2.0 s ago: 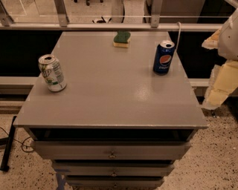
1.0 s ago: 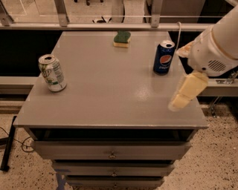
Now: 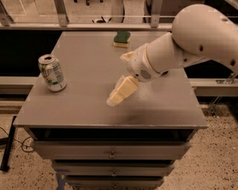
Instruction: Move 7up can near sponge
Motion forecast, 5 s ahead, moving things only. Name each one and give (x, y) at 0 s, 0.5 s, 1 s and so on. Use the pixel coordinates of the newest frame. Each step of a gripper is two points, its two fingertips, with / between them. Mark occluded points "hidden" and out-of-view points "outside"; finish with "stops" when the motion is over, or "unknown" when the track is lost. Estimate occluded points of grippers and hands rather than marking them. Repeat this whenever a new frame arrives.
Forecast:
white and green 7up can: (52, 73) (52, 73) (52, 73) (52, 73) (52, 73) (52, 73) (52, 73) (55, 71) (61, 65) (77, 50) (90, 41)
robot gripper with yellow fingers: (110, 103)/(122, 57) (108, 103)/(119, 57) (90, 102)/(103, 58) (66, 101)/(80, 59) (47, 97)/(64, 57) (40, 92)/(59, 54) (36, 84)/(52, 53) (43, 72)/(54, 53) (51, 66)/(59, 47) (68, 51)/(76, 32) (81, 42)/(89, 24)

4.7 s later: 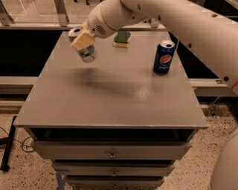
white and green 7up can: (83, 45) (94, 40) (106, 35) (123, 35) (131, 35) (135, 35) (137, 35) stops
robot gripper with yellow fingers: (73, 46)/(81, 27) (85, 40)/(93, 23) (97, 35)/(105, 18) (115, 36)/(123, 19) (123, 35)/(132, 20) (128, 34)/(137, 21) (130, 34)/(139, 22) (131, 33)/(141, 22) (130, 34)/(140, 22) (129, 36)/(140, 22) (128, 37)/(140, 22)

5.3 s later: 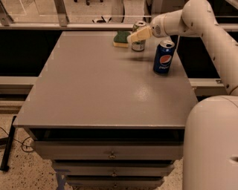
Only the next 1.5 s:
robot gripper with yellow fingers: (129, 39)/(141, 22) (136, 34)/(149, 19) (149, 27)/(163, 14) (159, 22)/(174, 10)

